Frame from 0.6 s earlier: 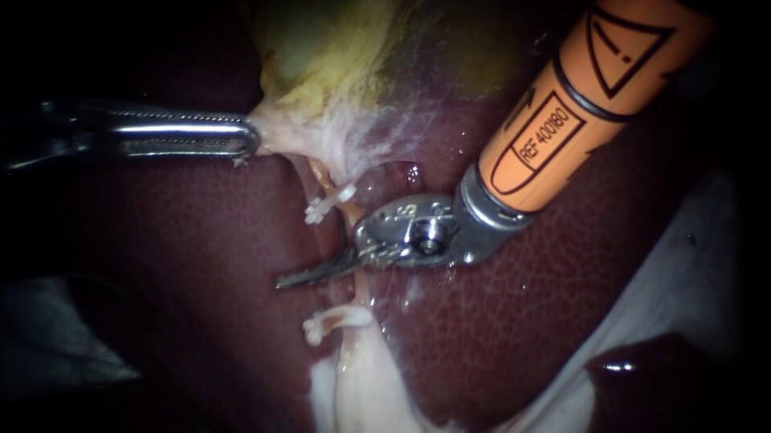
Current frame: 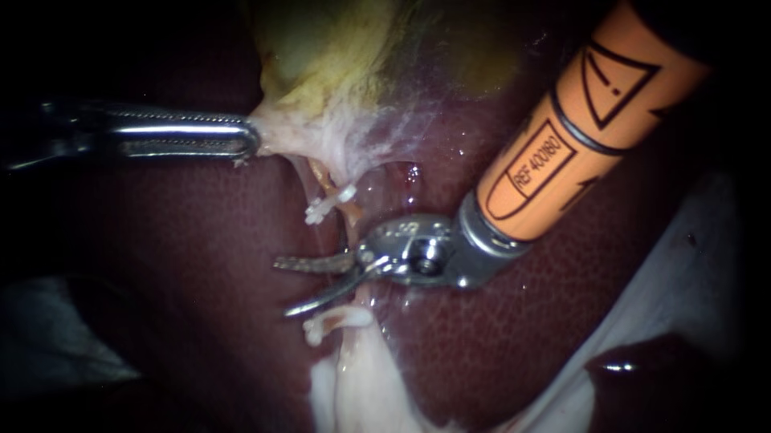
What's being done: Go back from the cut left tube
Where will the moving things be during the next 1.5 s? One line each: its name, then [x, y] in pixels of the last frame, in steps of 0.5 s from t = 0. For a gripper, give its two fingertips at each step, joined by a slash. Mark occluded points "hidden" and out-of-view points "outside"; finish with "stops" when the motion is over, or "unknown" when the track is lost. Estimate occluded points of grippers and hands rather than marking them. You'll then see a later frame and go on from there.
white surgical clip: [330, 203] [330, 203] [333, 205] [349, 211]
left gripper: [258, 129]/[255, 147] [257, 129]/[254, 147] [261, 132]/[259, 150] [284, 152]/[281, 170]
right scissors gripper: [273, 262]/[286, 314] [396, 250]/[410, 314] [482, 209]/[485, 280] [503, 199]/[505, 270]

